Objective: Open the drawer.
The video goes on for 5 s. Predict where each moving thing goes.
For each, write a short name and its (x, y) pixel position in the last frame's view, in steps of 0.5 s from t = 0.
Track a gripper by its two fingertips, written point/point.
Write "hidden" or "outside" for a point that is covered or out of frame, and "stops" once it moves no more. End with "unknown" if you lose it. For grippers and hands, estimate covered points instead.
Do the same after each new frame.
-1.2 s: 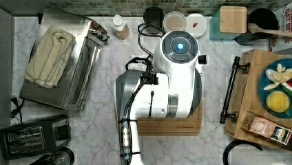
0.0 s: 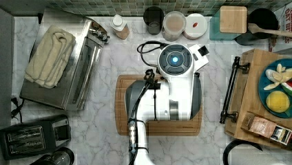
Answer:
gripper: (190, 78)/(168, 73) (207, 77)/(184, 74) (228, 80)/(207, 76) (240, 87)/(219, 82) (239, 85)/(218, 82) (238, 89)/(218, 87) (240, 87)/(220, 85) (239, 82)/(218, 77) (236, 83)/(216, 79) (233, 87)/(215, 82) (232, 90)/(214, 83)

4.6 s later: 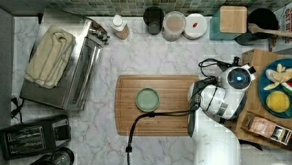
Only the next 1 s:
wooden drawer with black handle: (258, 98) (257, 97) (248, 95)
gripper: (233, 87)/(215, 82) (232, 90)/(214, 83) (223, 88)/(206, 80)

